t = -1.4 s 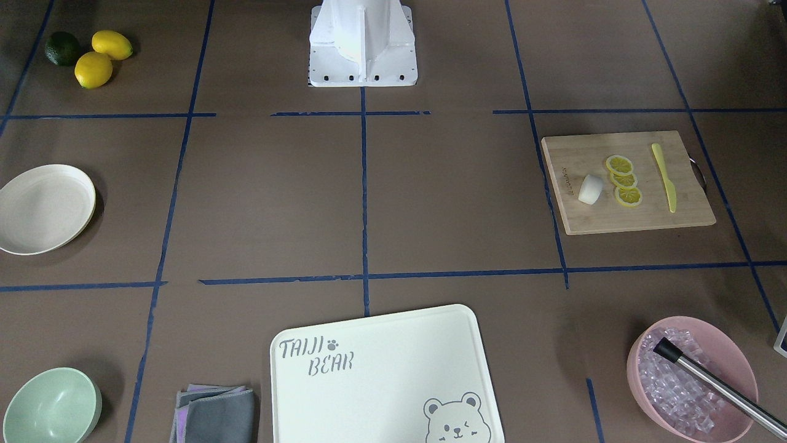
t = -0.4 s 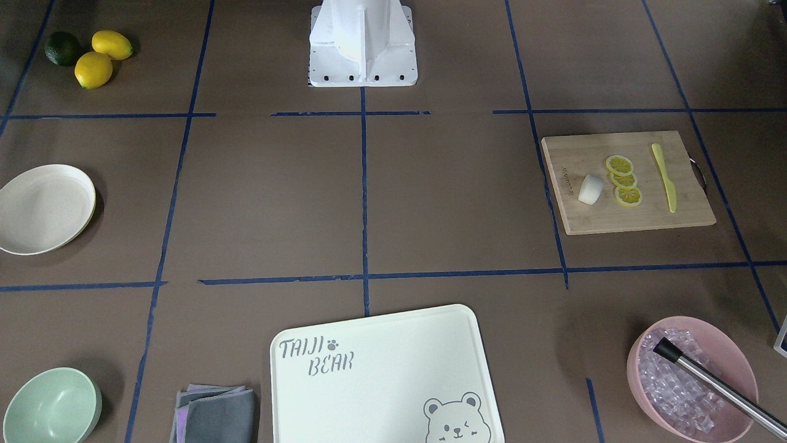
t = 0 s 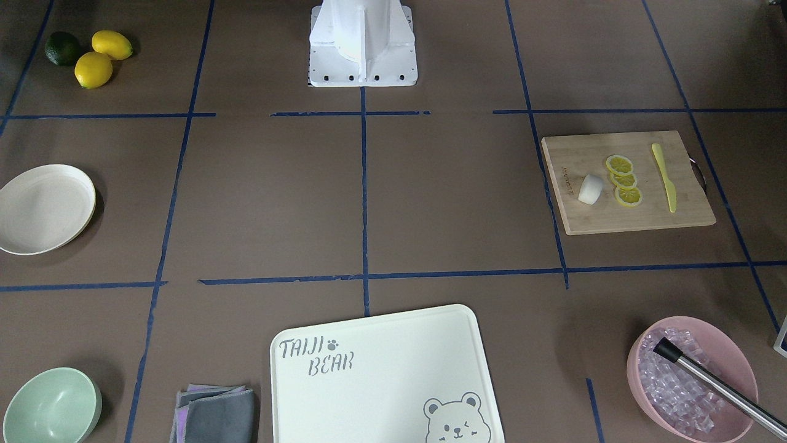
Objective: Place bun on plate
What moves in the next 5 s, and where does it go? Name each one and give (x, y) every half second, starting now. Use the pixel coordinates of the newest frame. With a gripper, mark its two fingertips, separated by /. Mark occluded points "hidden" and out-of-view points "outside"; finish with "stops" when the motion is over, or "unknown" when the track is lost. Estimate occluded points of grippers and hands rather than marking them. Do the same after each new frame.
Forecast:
round white plate: (43, 209) (43, 209) (43, 209) (43, 209) (43, 209) (43, 209) (113, 211) (186, 213) (267, 213) (354, 210) (359, 209)
robot's right gripper: outside outside outside (1, 199)/outside (30, 211)/outside (33, 212)/(3, 213) (27, 214)/(23, 214) (78, 211)/(76, 211) (251, 200)/(249, 200) (316, 202)/(315, 202) (321, 201)/(320, 201)

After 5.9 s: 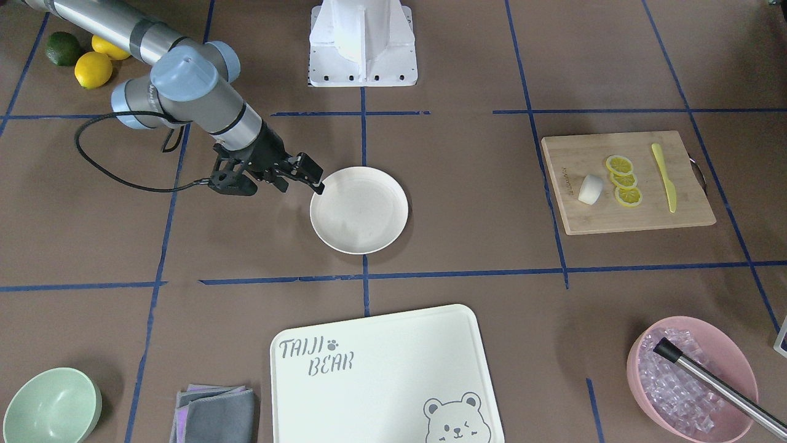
small white bun: (592, 188) (592, 188) (592, 188) (592, 188) (592, 188) (592, 188) (592, 188) (591, 189) (588, 190) (586, 191) (521, 188)
robot's left gripper: outside outside outside/(754, 155) (730, 179)/(686, 164) (656, 183)/(613, 167) (631, 185)/(590, 171) (622, 193)/(582, 178) (612, 196)/(575, 182) (606, 197)/(575, 186) (591, 198)/(575, 191) (554, 203)/(540, 198)
robot's right gripper: (326, 192)/(296, 191) (232, 183)/(201, 180) (83, 174)/(49, 177) (8, 157)/outside outside stops

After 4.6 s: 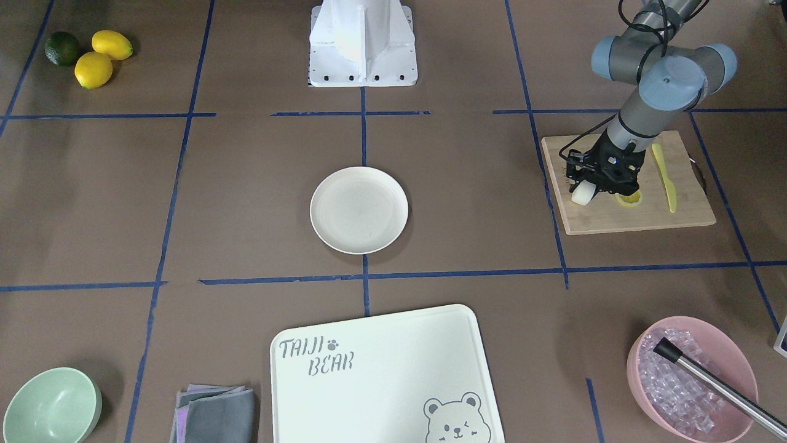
small white bun: (585, 191) (503, 188) (428, 190) (376, 201) (364, 203) stops
robot's left gripper: (587, 198)/(572, 192) (533, 203)/(519, 198) (429, 190)/(415, 186) (381, 203)/(366, 201) (371, 205)/(357, 203) (369, 206)/(352, 204) (381, 204)/(342, 199) (389, 187)/(347, 181) (436, 161)/(391, 151) (542, 168)/(494, 156) (673, 172)/(622, 158)

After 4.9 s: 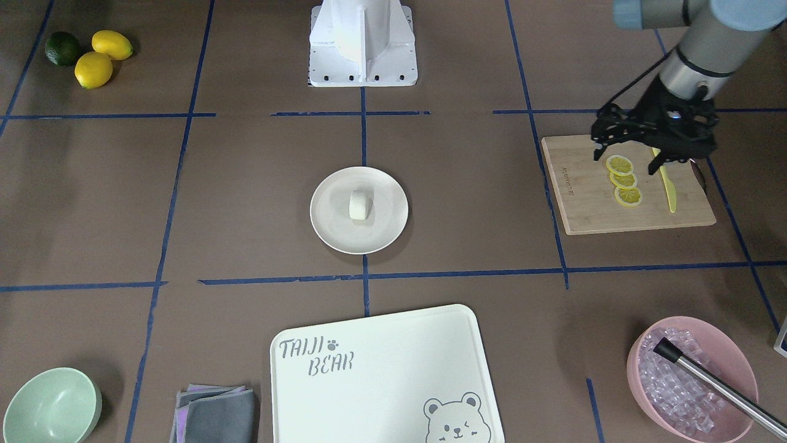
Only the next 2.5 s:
robot's left gripper: (642, 170)/(592, 157) outside/(745, 172) outside outside outside outside

